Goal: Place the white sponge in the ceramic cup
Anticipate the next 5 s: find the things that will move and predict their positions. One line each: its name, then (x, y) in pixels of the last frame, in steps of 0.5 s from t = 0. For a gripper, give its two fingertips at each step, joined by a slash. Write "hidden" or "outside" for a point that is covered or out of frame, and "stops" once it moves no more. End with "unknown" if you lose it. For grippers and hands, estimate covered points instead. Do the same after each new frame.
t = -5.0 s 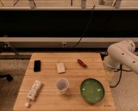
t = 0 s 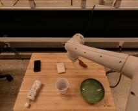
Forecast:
robot's right gripper: (76, 68)/(68, 57) (74, 69)/(65, 58) (72, 70)/(63, 60) (71, 70)/(61, 61) (70, 71)/(60, 62) (70, 72)/(59, 64) (69, 73)/(59, 66) (69, 74)/(58, 68) (69, 75)/(58, 69) (68, 75)/(58, 70) (68, 75)/(57, 71)

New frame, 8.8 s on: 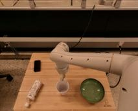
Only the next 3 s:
white sponge: (62, 78) (62, 81) (62, 84) (62, 86) (62, 88) (61, 91) (61, 94)
translucent white cup: (63, 87) (63, 90) (63, 93) stops
robot's right gripper: (64, 78)/(63, 77) (64, 81)/(63, 80) (64, 84)/(63, 84) (64, 83)/(63, 83) (64, 86)/(63, 86) (68, 94)/(56, 90) (71, 96)/(53, 91)

